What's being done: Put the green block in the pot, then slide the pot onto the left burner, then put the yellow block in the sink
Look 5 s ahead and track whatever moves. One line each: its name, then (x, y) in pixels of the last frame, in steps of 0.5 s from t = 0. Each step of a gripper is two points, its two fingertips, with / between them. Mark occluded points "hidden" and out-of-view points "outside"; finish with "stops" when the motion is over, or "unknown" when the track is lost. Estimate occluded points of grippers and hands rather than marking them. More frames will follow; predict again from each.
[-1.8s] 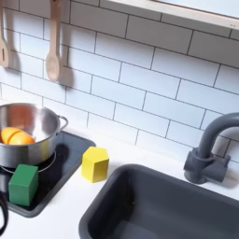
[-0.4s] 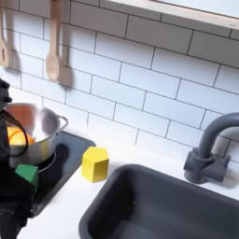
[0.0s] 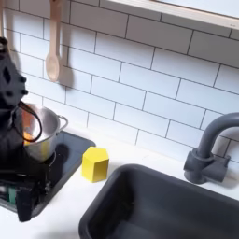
green block: (24, 185) (24, 185) (24, 185) (24, 185) (24, 185) (24, 185) (24, 185) (26, 190) (28, 191) (33, 173) (25, 145)
gripper: outside/(28, 209) outside/(38, 203) outside/(30, 201) outside/(29, 196) (4, 186)/(38, 193) (16, 184)/(48, 191) (16, 186)/(47, 194) (17, 191)/(46, 198) (24, 194)/(41, 198) (30, 172)/(47, 175) (26, 147)/(44, 149)

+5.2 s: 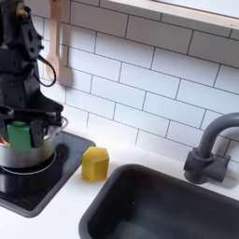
green block: (20, 134) hidden hidden (4, 103) (6, 106) (8, 114) (7, 125) (6, 137) (7, 139) stops
orange toy carrot: (17, 138) (17, 138) (17, 138) (17, 138) (17, 138) (17, 138) (23, 136) (30, 135) stops
gripper: (19, 135)/(37, 138) outside/(11, 123) outside/(1, 117) outside/(16, 105) (6, 106)/(23, 108) (8, 116)/(23, 117) outside/(15, 126) outside/(19, 131) outside/(22, 126) (9, 115)/(39, 117) (28, 113)/(58, 116)

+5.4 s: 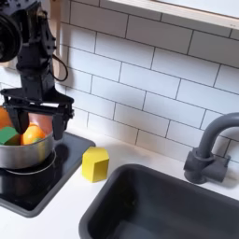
green block: (8, 138) (7, 139) (4, 143) hidden hidden hidden hidden hidden hidden hidden hidden
steel pot: (20, 136) (19, 137) (18, 141) (18, 142) (13, 145) (8, 149) (3, 149) (1, 152) hidden hidden hidden
orange toy carrot: (31, 134) (32, 136) (30, 140) (28, 141) (18, 143) (8, 145) (2, 143) hidden hidden hidden hidden
gripper: (29, 126)/(59, 130) (27, 149)/(57, 154) (25, 158)/(55, 163) (21, 159)/(41, 162) (30, 159)/(34, 160) (32, 159)/(33, 159) (26, 151)/(27, 151) (11, 146)/(12, 147) (4, 145)/(5, 145) (1, 138)/(2, 138) (1, 129)/(2, 129)

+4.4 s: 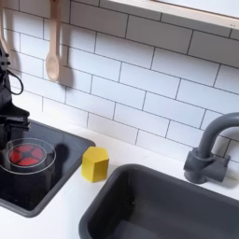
gripper: (1, 141)/(2, 141) (2, 130)/(3, 130) outside outside outside outside outside outside outside/(8, 126) outside/(24, 109) (9, 102)/(38, 106)

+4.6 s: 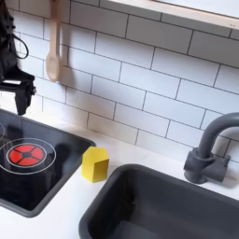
gripper: outside/(24, 105) (14, 108)/(43, 112) (38, 121)/(66, 126) (60, 124)/(88, 130) (79, 132)/(107, 139) (87, 143)/(116, 150) (83, 152)/(111, 159) (78, 154)/(105, 161) (79, 152)/(106, 159) stops

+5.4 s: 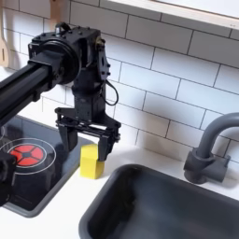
yellow pentagonal block: (93, 161) (91, 162) (90, 162) (90, 162) (91, 162) (91, 161) (92, 161) (93, 157) (101, 157) (120, 165) (140, 172)
gripper: (77, 146)/(104, 153) (73, 159)/(100, 166) (71, 164)/(98, 172) (71, 164)/(98, 171) (72, 159)/(99, 167) (74, 156)/(100, 164) (80, 158)/(102, 164) (82, 159)/(101, 164) (98, 147)/(117, 153) (122, 150)/(142, 156) (136, 158)/(155, 166)

